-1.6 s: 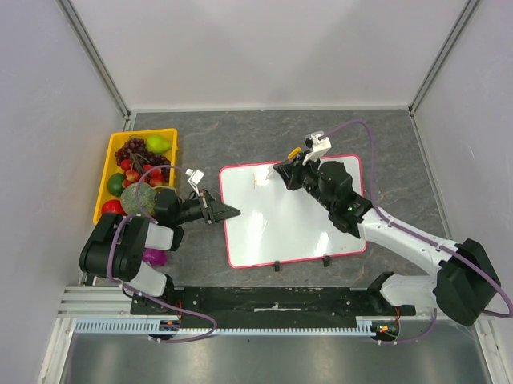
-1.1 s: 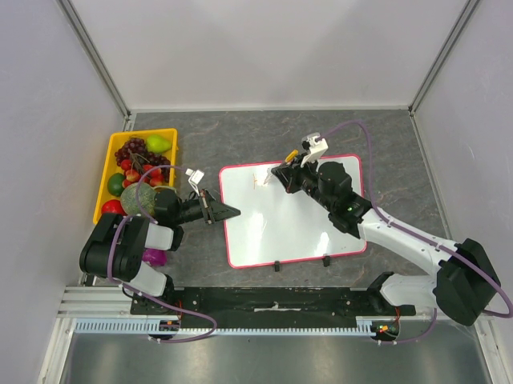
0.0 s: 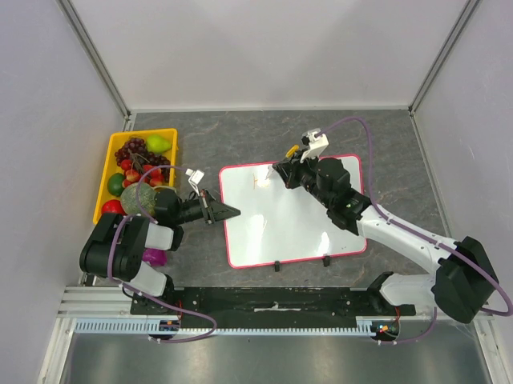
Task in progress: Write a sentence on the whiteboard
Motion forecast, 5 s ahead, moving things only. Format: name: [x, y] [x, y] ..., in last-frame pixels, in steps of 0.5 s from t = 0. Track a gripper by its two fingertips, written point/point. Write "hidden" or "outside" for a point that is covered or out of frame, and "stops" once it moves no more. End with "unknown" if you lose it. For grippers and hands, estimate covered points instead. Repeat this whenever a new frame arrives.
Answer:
white marker with yellow cap: [281, 163] [285, 162] [287, 165] [289, 173] [289, 173] [289, 164] [288, 162] [290, 161] [293, 159] [293, 162] [290, 166]
robot's right gripper: [278, 163]/[278, 163] [283, 160]/[283, 160] [283, 164]/[283, 164] [284, 176]/[284, 176] [284, 178]/[284, 178] [285, 165]/[285, 165] [284, 163]/[284, 163] [284, 162]/[284, 162] [290, 160]/[290, 160] [290, 163]/[290, 163] [286, 167]/[286, 167]

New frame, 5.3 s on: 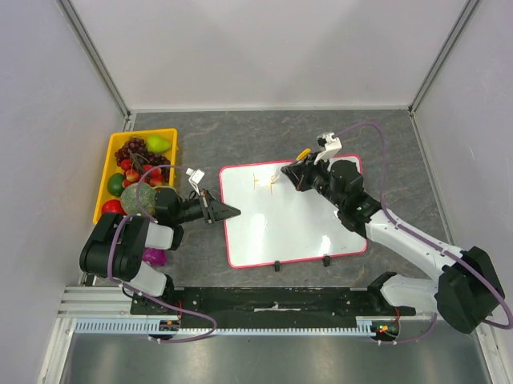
white marker with yellow cap: [291, 166] [301, 162] [297, 163] [299, 162] [301, 161] [300, 159] [297, 161] [298, 165] [300, 166] [307, 164] [313, 164]
robot's right gripper: [286, 167]/[286, 167] [296, 162]/[296, 162] [293, 164]/[293, 164] [294, 163]/[294, 163] [298, 161]/[298, 161] [296, 159]/[296, 159] [293, 161]/[293, 161] [294, 167]/[294, 167] [296, 168]/[296, 168] [301, 166]/[301, 166] [308, 164]/[308, 164]

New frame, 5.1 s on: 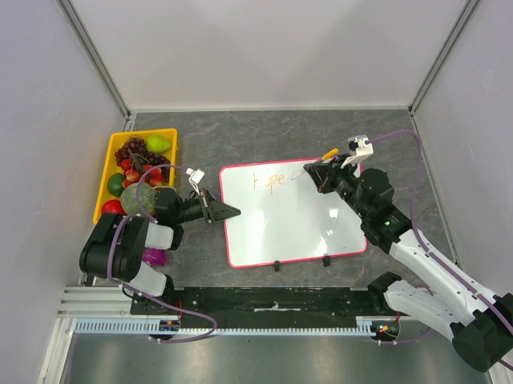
robot's right gripper: [309, 165]/[309, 165] [310, 165]/[310, 165] [308, 160]/[308, 160] [308, 158]/[308, 158] [309, 162]/[309, 162] [309, 167]/[309, 167] [308, 154]/[308, 154] [306, 156]/[306, 156] [311, 154]/[311, 154] [310, 158]/[310, 158] [312, 165]/[312, 165]

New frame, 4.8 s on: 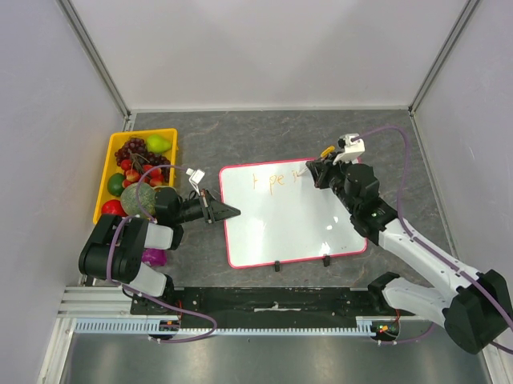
white marker with yellow cap: [316, 161] [316, 166] [315, 162] [316, 159] [318, 158] [320, 163] [322, 164] [330, 160] stops
robot's right gripper: [312, 162]/[312, 162] [311, 166]/[311, 166] [310, 163]/[310, 163] [311, 159]/[311, 159] [314, 159]/[314, 159] [316, 163]/[316, 163] [316, 166]/[316, 166] [323, 161]/[323, 161] [328, 161]/[328, 161] stops

